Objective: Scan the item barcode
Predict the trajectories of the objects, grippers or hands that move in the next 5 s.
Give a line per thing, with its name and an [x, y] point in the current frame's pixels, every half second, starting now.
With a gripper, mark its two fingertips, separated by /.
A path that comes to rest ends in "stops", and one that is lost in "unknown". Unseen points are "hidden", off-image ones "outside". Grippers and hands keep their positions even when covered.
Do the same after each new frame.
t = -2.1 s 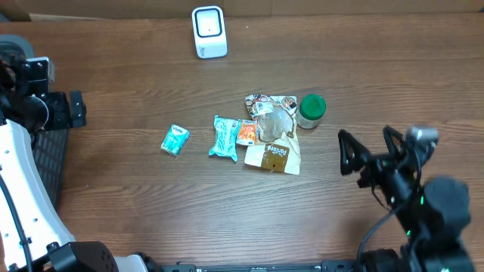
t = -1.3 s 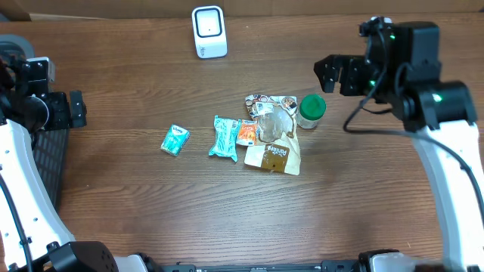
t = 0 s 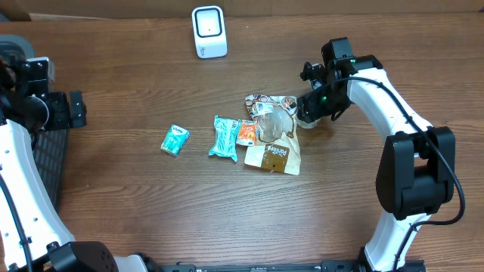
white jar with green lid: [311, 111] [315, 116] [319, 123] [316, 125] [315, 125] [316, 124] [315, 122] [312, 122] [313, 121] [314, 120] [283, 87]
robot's right gripper: [301, 117]/[321, 108] [307, 118]/[328, 117] [310, 119]/[329, 128] [301, 105]/[333, 111] [302, 119]/[329, 105] [306, 130]/[329, 118] [307, 123]/[328, 122] [300, 117]/[324, 124] [301, 123]/[324, 120] [307, 123]/[325, 119] [287, 85]/[304, 83]

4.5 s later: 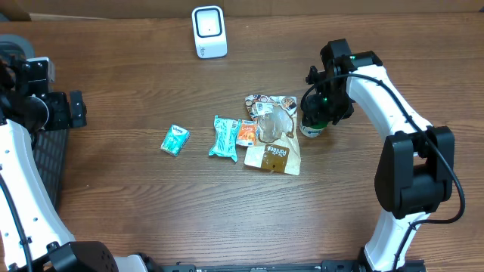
white jar with green lid: [314, 120] [283, 87] [253, 54] [236, 49] [213, 18] [208, 9] [207, 6] [209, 5] [212, 8] [253, 43] [304, 86]
robot's right gripper: [307, 123]/[325, 119] [287, 85]/[304, 83] [262, 56]/[264, 56] [249, 51]/[251, 51] [208, 35]/[228, 27] [208, 2]/outside [210, 27]/[219, 10] [213, 21]/[220, 3] [214, 26]/[222, 9] [237, 24]/[256, 5] [312, 88]/[334, 81]

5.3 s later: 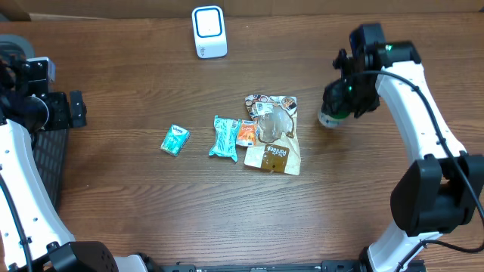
white jar with green lid: [334, 111] [341, 119] stops
beige and brown snack pouch: [273, 134] [273, 134] [273, 134] [273, 134] [273, 134] [273, 134] [270, 138] [268, 145] [266, 147] [270, 137] [270, 137]
small orange tissue pack: [247, 132] [247, 132] [247, 132] [247, 132] [247, 132] [247, 132] [245, 139] [243, 154] [241, 165] stops
robot's right gripper: [326, 112]/[347, 110] [336, 123]/[355, 123] [326, 118]/[358, 119] [308, 83]/[333, 92] [283, 89]/[306, 97] [285, 88]/[305, 94] [278, 104]/[291, 109] [271, 112]/[271, 112] [271, 107]/[271, 107] [266, 96]/[267, 97] [284, 114]/[288, 114]

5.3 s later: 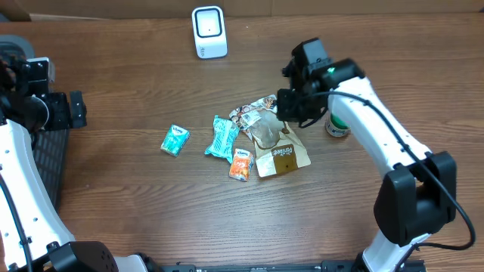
beige and brown snack pouch: [270, 137] [269, 137] [268, 138] [265, 139] [263, 141] [263, 141] [265, 134] [265, 124] [268, 123] [263, 121] [259, 120]
robot's left gripper: [40, 115]/[85, 109] [40, 115]/[85, 109] [54, 109]/[95, 103] [84, 100]/[109, 87] [166, 96]/[166, 96] [245, 125]/[245, 125] [246, 125]/[246, 125] [250, 109]/[250, 109] [262, 113]/[263, 113] [249, 129]/[249, 129] [242, 129]/[242, 129]
robot's right gripper: [279, 117]/[279, 117] [268, 123]/[268, 123] [257, 128]/[258, 128] [262, 120]/[264, 120] [293, 87]/[300, 88] [299, 90]/[308, 91] [300, 90]/[309, 92] [299, 90]/[309, 91] [298, 93]/[307, 95] [296, 96]/[308, 98] [284, 111]/[297, 114]

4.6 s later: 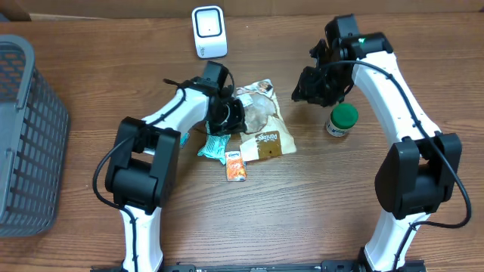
beige and brown snack pouch: [262, 121] [259, 120] [257, 121] [252, 121] [249, 121] [252, 121] [258, 119] [263, 95] [261, 100] [244, 100] [244, 53]
robot's left gripper: [245, 128]/[245, 128] [242, 129]/[242, 129] [241, 130]/[241, 130] [240, 130]/[240, 130] [239, 131]/[239, 131] [239, 130]/[239, 130] [216, 102]/[216, 102] [159, 79]/[159, 79] [103, 96]/[117, 90] [78, 103]/[118, 92] [77, 103]/[117, 92]
robot's right gripper: [294, 99]/[307, 101] [281, 115]/[295, 118] [271, 123]/[284, 127] [253, 122]/[264, 125] [245, 125]/[250, 126] [258, 126]/[259, 126] [265, 122]/[266, 122] [273, 99]/[274, 99] [270, 115]/[272, 114] [257, 118]/[258, 118] [260, 73]/[262, 72]

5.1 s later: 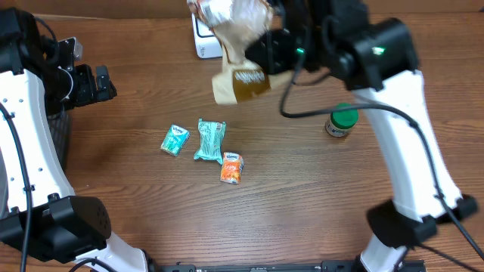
beige and brown snack pouch: [244, 44] hidden [225, 17] [226, 17] [226, 17] hidden [297, 64] [299, 104] [307, 123] [320, 126] [323, 131]
robot's right gripper: [252, 55]/[254, 54] [241, 21]/[243, 20] [238, 26]/[239, 25] [238, 28]/[239, 27] [241, 24]/[242, 23] [274, 22]/[277, 21] [302, 81]/[304, 81] [297, 119]/[299, 119] [312, 127]/[315, 127] [322, 128]/[325, 128] [322, 125]/[339, 124]

